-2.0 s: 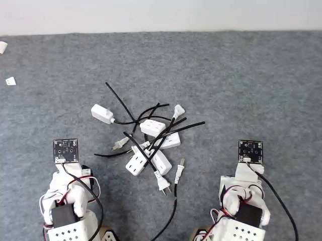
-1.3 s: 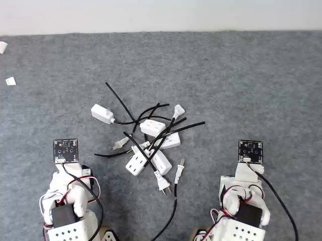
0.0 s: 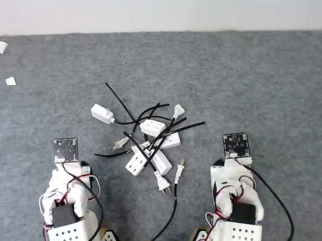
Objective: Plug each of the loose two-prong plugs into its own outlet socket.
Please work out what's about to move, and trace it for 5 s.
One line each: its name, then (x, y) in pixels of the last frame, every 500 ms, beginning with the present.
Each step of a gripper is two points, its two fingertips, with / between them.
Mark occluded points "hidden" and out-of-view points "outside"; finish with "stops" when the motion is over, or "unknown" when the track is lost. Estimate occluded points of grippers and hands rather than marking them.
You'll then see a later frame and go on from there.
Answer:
white three-outlet socket: (139, 161) (139, 161) (139, 161) (139, 161) (138, 160) (136, 158) (134, 156) (123, 148) (117, 160) (118, 169) (118, 171)
wide white plug with black cord: (155, 172) (155, 172) (155, 172) (155, 172) (155, 172) (155, 172) (155, 172) (154, 174) (149, 175) stops
chunky white outlet socket: (152, 128) (152, 128) (152, 128) (152, 128) (151, 127) (150, 126) (148, 125) (145, 129) stops
left gripper: (80, 162)/(83, 161) (78, 150)/(82, 149) (91, 150)/(95, 150) (114, 155)/(123, 159) (126, 157)/(138, 163) (126, 155)/(139, 161) (126, 153)/(140, 158) (113, 149)/(129, 152) (108, 163)/(125, 165) (108, 169)/(127, 170) (105, 168)/(134, 169)
right gripper: (220, 160)/(224, 159) (223, 150)/(227, 150) (226, 150)/(230, 150) (225, 152)/(229, 153) (223, 153)/(227, 154) (223, 153)/(227, 153) (223, 152)/(227, 153) (223, 152)/(227, 153) (223, 152)/(227, 153) (219, 153)/(224, 152) (196, 156)/(208, 150)

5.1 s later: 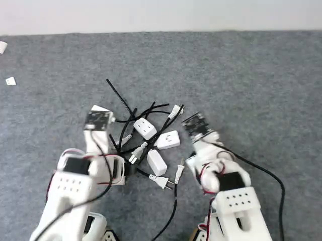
wide white plug with black cord: (149, 175) (147, 174) (146, 173) (146, 173) (146, 173) (145, 173) (143, 169) (135, 158) (119, 139) (109, 132) (109, 139)
white grounded outlet socket: (167, 140) (167, 140) (167, 140) (166, 135) stops
white outlet socket: (157, 162) hidden hidden hidden hidden (144, 149) (144, 149) hidden hidden hidden hidden
left gripper: (104, 168)/(135, 169) (90, 167)/(120, 163) (76, 167)/(106, 158) (76, 166)/(105, 156) (75, 165)/(105, 156) (75, 165)/(105, 156) (75, 165)/(105, 156) (78, 165)/(107, 157) (84, 164)/(114, 159) (91, 166)/(120, 164) (97, 170)/(124, 171)
right gripper: (191, 157)/(204, 150) (168, 164)/(181, 154) (145, 171)/(158, 157) (143, 169)/(154, 156) (145, 174)/(155, 163) (148, 180)/(157, 170) (148, 176)/(154, 169) (143, 169)/(147, 164) (129, 159)/(134, 154) (116, 151)/(120, 146) (109, 144)/(114, 139)

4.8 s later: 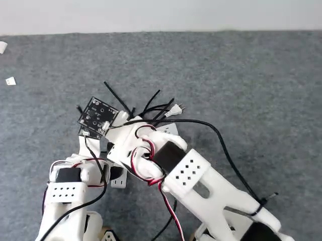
white three-outlet socket: (119, 175) (120, 177) (116, 174) (116, 174) (116, 174) (116, 174) (116, 174) (126, 160) (133, 153) stops
wide white plug with black cord: (109, 139) hidden (126, 140) (124, 143) (134, 141) (173, 126) (173, 126) (177, 125) (180, 124) (169, 128) (155, 134)
chunky white outlet socket: (140, 126) hidden hidden hidden hidden (140, 126) (140, 126) (145, 118) stops
white outlet socket: hidden hidden hidden hidden hidden (144, 149) (144, 149) (146, 149) (151, 148) hidden hidden
left gripper: (96, 170)/(123, 170) (98, 170)/(125, 173) (88, 163)/(116, 165) (82, 163)/(111, 161) (82, 166)/(110, 162) (100, 174)/(127, 177) (108, 175)/(126, 179) (118, 162)/(134, 164) (125, 153)/(142, 153) (112, 153)/(133, 149) (94, 154)/(120, 147)
right gripper: (109, 148)/(113, 143) (110, 138)/(115, 133) (121, 142)/(127, 138) (119, 147)/(125, 143) (128, 145)/(134, 142) (169, 131)/(175, 130) (170, 130)/(176, 129) (173, 129)/(179, 128) (176, 126)/(182, 125) (165, 129)/(171, 128) (150, 133)/(157, 131)

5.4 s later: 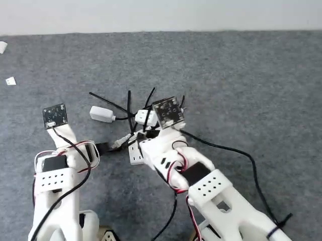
wide white plug with black cord: (143, 138) (136, 141) (131, 141) (132, 144) (132, 145) (131, 146) hidden hidden (138, 155) (137, 153) (136, 153)
left gripper: (80, 156)/(109, 146) (79, 154)/(108, 144) (84, 154)/(113, 147) (91, 156)/(120, 152) (98, 158)/(115, 158) (104, 160)/(111, 165) (103, 166)/(107, 170) (94, 161)/(99, 162) (83, 158)/(88, 158) stops
right gripper: (139, 136)/(145, 133) (132, 144)/(139, 141) (127, 147)/(134, 143) (128, 150)/(134, 145) (128, 154)/(133, 149) (128, 157)/(133, 153) (128, 157)/(133, 153) (128, 158)/(133, 153) (127, 164)/(132, 159) (126, 162)/(131, 157) (125, 162)/(130, 157)

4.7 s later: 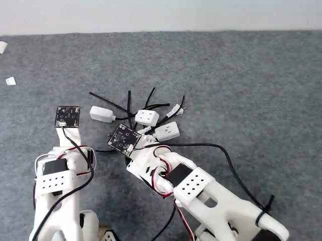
wide white plug with black cord: (136, 153) (135, 154) (126, 148) hidden hidden hidden (208, 142) (210, 150) stops
right gripper: (126, 161)/(130, 156) (125, 162)/(129, 157) (122, 162)/(127, 156) (128, 164)/(133, 159) (143, 160)/(148, 155) (175, 157)/(180, 153) (205, 153)/(210, 151) (208, 152)/(214, 149) (208, 155)/(214, 152) stops

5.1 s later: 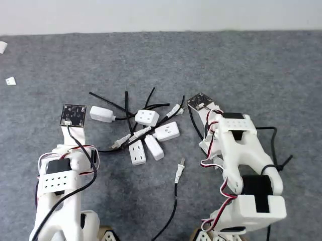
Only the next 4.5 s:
wide white plug with black cord: (210, 151) (184, 140) (141, 133) (139, 132) (136, 138) hidden hidden hidden hidden (140, 131)
left gripper: (87, 157)/(91, 157) (88, 154)/(93, 155) (104, 161)/(108, 164) (103, 166)/(107, 170) (101, 155)/(105, 158) (103, 166)/(107, 170) (90, 150)/(95, 151) (86, 145)/(90, 145) stops
right gripper: (210, 156)/(216, 152) (177, 140)/(183, 136) (136, 138)/(141, 133) (136, 136)/(141, 131) (131, 143)/(136, 139) (128, 144)/(133, 139) (133, 139)/(139, 135) (136, 140)/(142, 136) (136, 141)/(142, 138) (136, 143)/(142, 139)

